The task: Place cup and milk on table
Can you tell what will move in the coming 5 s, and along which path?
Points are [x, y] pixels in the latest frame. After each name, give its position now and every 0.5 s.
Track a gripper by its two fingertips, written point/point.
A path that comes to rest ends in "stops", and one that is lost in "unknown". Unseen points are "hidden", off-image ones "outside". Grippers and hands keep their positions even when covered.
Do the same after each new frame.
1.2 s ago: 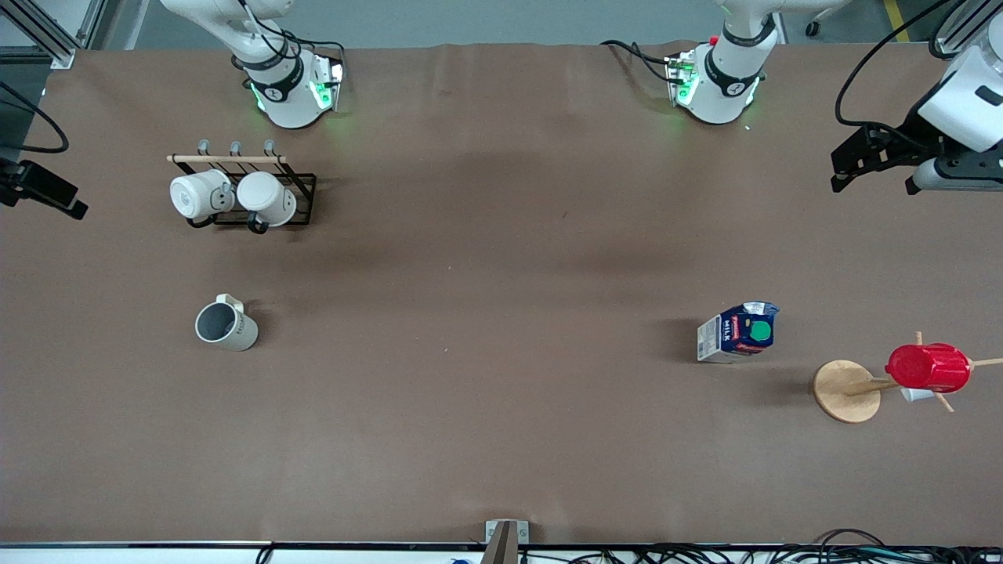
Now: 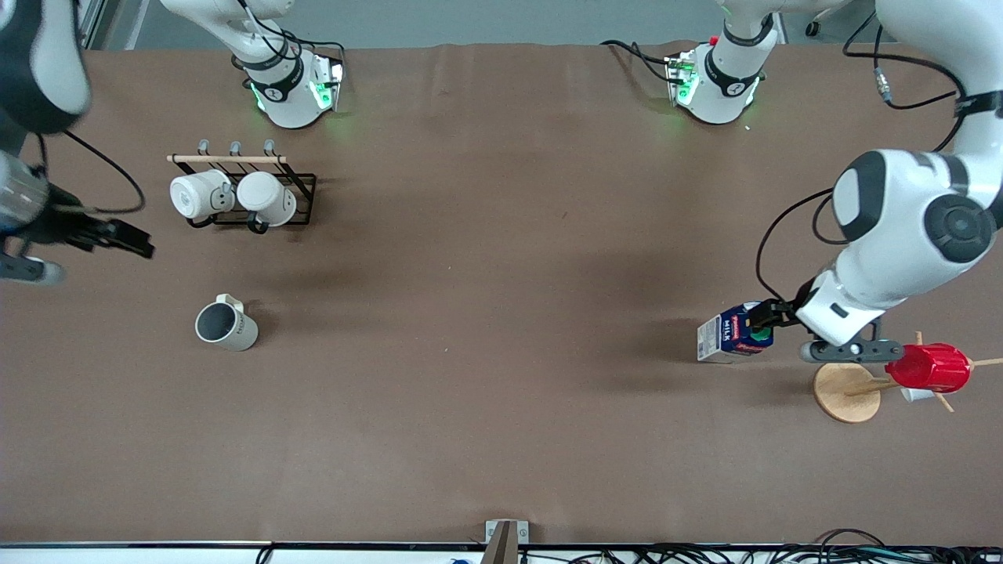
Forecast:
grey mug: [226, 323] [226, 323] [226, 323] [228, 318] [264, 312] [368, 301] [441, 293] [470, 290] [499, 288] [512, 287] [512, 287]
blue milk carton: [737, 332] [744, 332] [751, 332] [760, 336] [763, 324] [747, 310] [714, 307] [675, 305] [636, 302] [593, 296] [564, 287]
robot's left gripper: [755, 329]/[805, 329] [738, 321]/[783, 320] [744, 321]/[767, 321] [755, 327]/[775, 327] [755, 314]/[776, 314] [743, 300]/[765, 300] [724, 297]/[746, 296] [682, 286]/[704, 285] [640, 292]/[660, 291] [590, 286]/[609, 287] [552, 277]/[570, 279]
robot's right gripper: [94, 245]/[148, 251] [161, 302]/[207, 301] [184, 325]/[225, 321] [205, 324]/[214, 323] [217, 312]/[219, 312] [354, 298]/[356, 299] [460, 286]/[462, 287] [495, 282]/[497, 283] [469, 280]/[499, 290] [305, 262]/[352, 291] [112, 229]/[167, 257]

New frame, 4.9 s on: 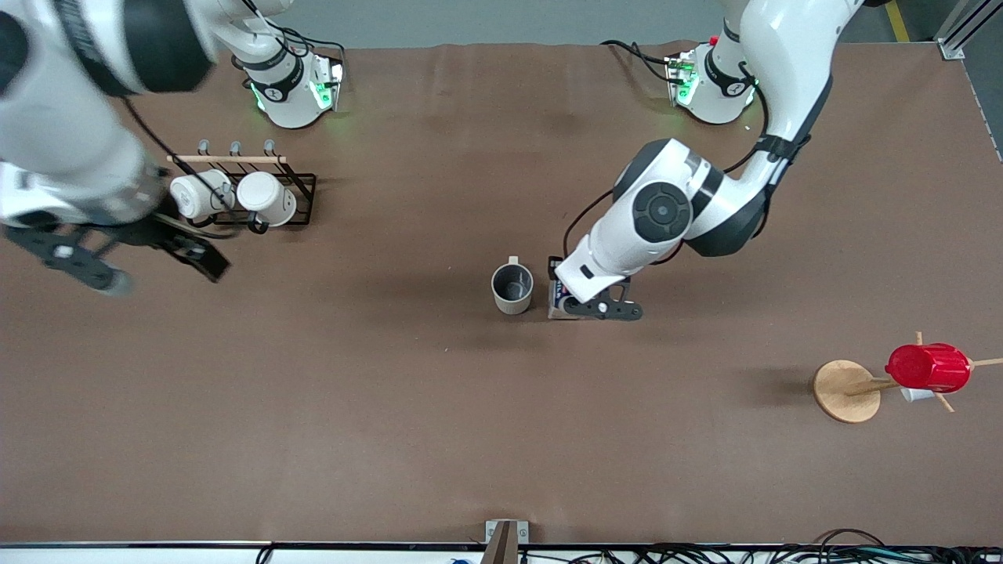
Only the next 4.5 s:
robot's left gripper: [561, 281]/[580, 283] [543, 276]/[562, 278] [533, 282]/[578, 287] [606, 306]/[659, 307] [749, 322]/[811, 324] [806, 312]/[871, 310] [814, 291]/[879, 288] [822, 268]/[888, 264] [823, 245]/[891, 244] [807, 229]/[874, 231]
robot's right gripper: [162, 244]/[215, 275] outside/[58, 224] [20, 217]/[84, 225] [25, 213]/[88, 221] [32, 210]/[96, 216] stops

